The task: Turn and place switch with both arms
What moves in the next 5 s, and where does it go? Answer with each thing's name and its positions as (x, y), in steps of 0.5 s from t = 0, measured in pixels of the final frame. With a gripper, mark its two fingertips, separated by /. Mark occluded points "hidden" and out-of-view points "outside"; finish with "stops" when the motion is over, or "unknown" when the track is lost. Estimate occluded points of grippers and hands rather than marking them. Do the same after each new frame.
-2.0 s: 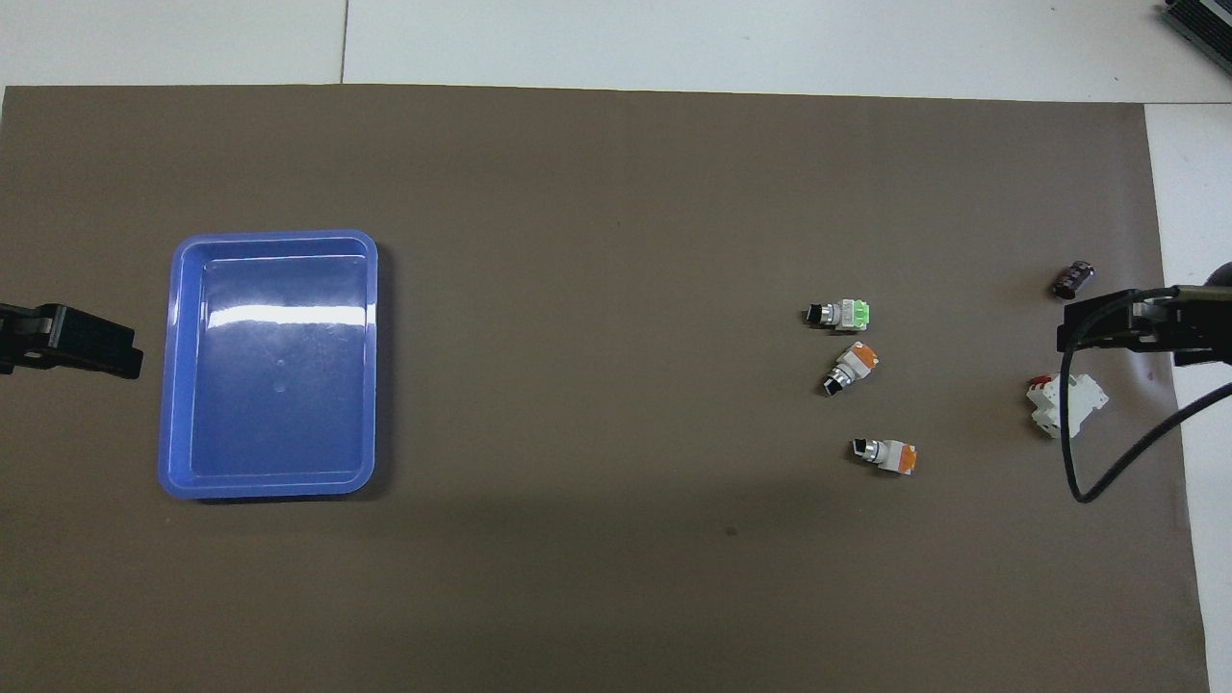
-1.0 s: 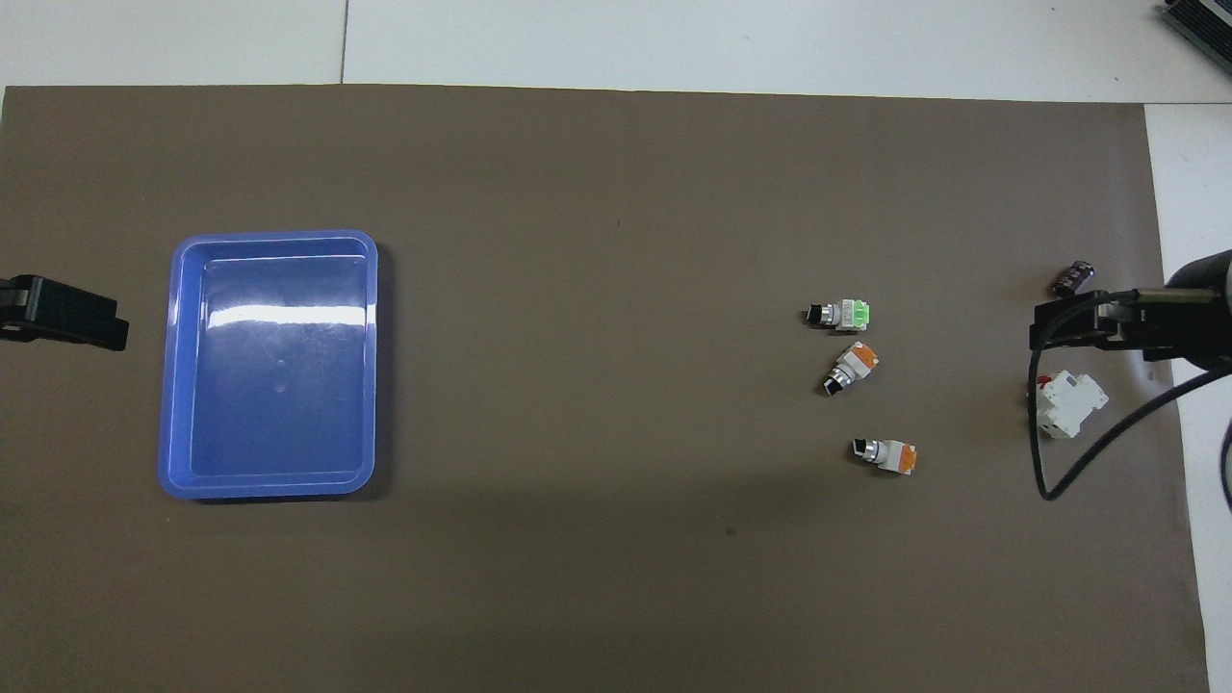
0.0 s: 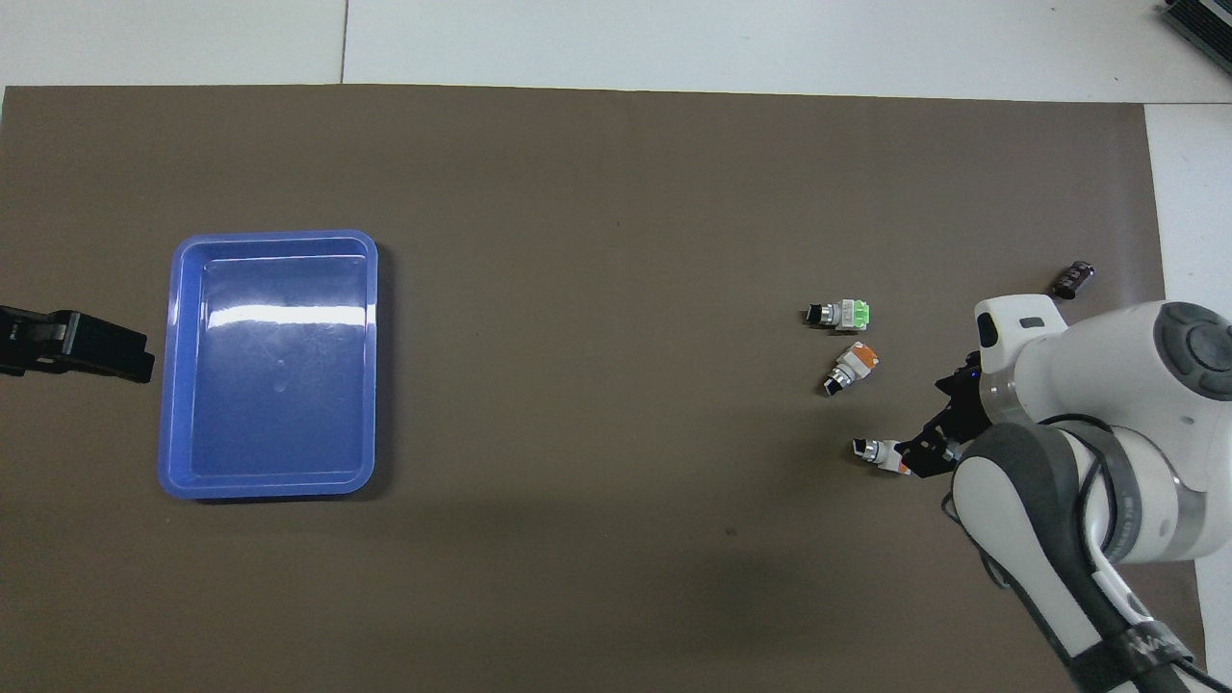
white and orange rotary switch with black knob: (886, 454) (886, 454) (886, 454) (858, 449) (781, 422) (674, 404) (581, 404) (500, 414) (486, 412) stops
robot's left gripper: (139, 368)/(21, 362) (132, 359)/(13, 354) (128, 351)/(10, 348) (125, 350)/(7, 348) (136, 351)/(18, 348) (201, 334)/(102, 334) (306, 346)/(239, 360) (378, 330)/(329, 372) (430, 355)/(389, 389) (457, 378)/(426, 400) (444, 389)/(438, 393)
robot's right gripper: (937, 390)/(899, 449) (903, 418)/(883, 480) (894, 432)/(877, 484) (881, 454)/(872, 485) (797, 406)/(790, 443) (680, 392)/(672, 433) (586, 384)/(575, 430) (512, 392)/(497, 440) (498, 388)/(482, 436) stops

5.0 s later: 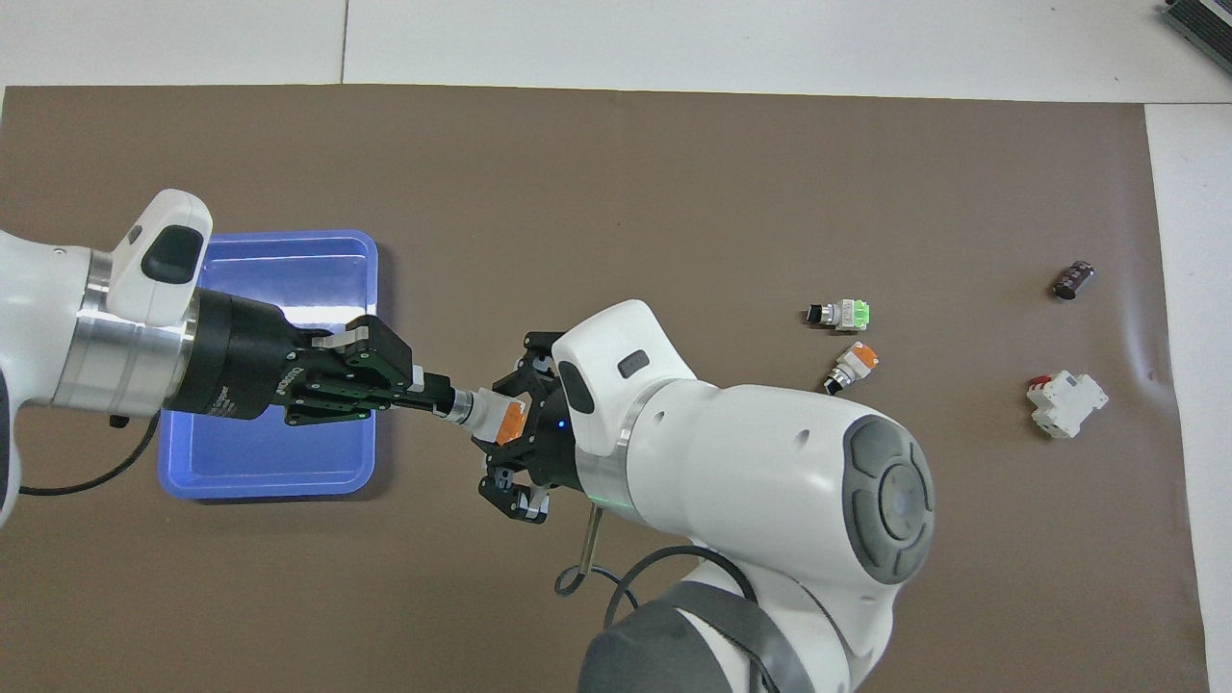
white and orange rotary switch with black knob: (481, 412) (478, 410) (476, 404) (477, 401) (477, 400) (475, 398) (471, 397) (461, 391) (415, 358) (367, 347) (343, 402)
robot's left gripper: (443, 390)/(437, 394) (438, 390)/(433, 396) (430, 381)/(426, 392) (430, 383)/(428, 394) (429, 381)/(429, 392) (425, 379)/(426, 389) (424, 380)/(427, 390) (415, 375)/(417, 385) (370, 340)/(373, 349) (330, 331)/(331, 341) (317, 392)/(314, 400)
robot's right gripper: (494, 386)/(478, 435) (491, 387)/(475, 436) (488, 381)/(472, 431) (489, 380)/(473, 430) (488, 377)/(471, 427) (484, 374)/(467, 425) (482, 376)/(466, 423) (485, 378)/(465, 434) (553, 327)/(513, 422) (706, 249)/(650, 328) (876, 225)/(793, 264)

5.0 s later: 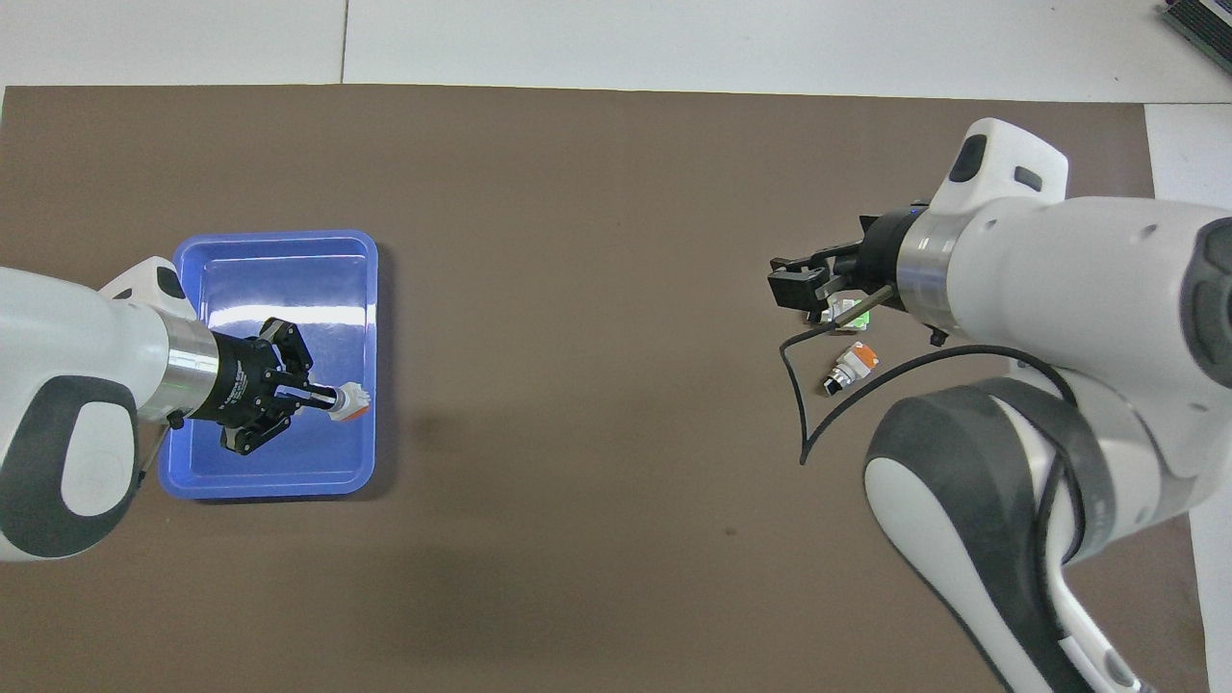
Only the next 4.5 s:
white and orange rotary switch with black knob: (345, 400) (326, 422) (321, 433) (346, 435) stops
robot's left gripper: (320, 389)/(317, 397) (288, 418)/(284, 425) (293, 423)/(288, 429) (288, 399)/(262, 420) (244, 369)/(200, 376) (206, 312)/(106, 303) (182, 263)/(71, 244) (164, 274)/(47, 254) (161, 334)/(44, 312) (135, 362)/(12, 349)
robot's right gripper: (861, 224)/(779, 265) (1051, 223)/(956, 237) (1210, 292)/(1107, 286) outside/(1137, 332) (1219, 354)/(1107, 338) stops

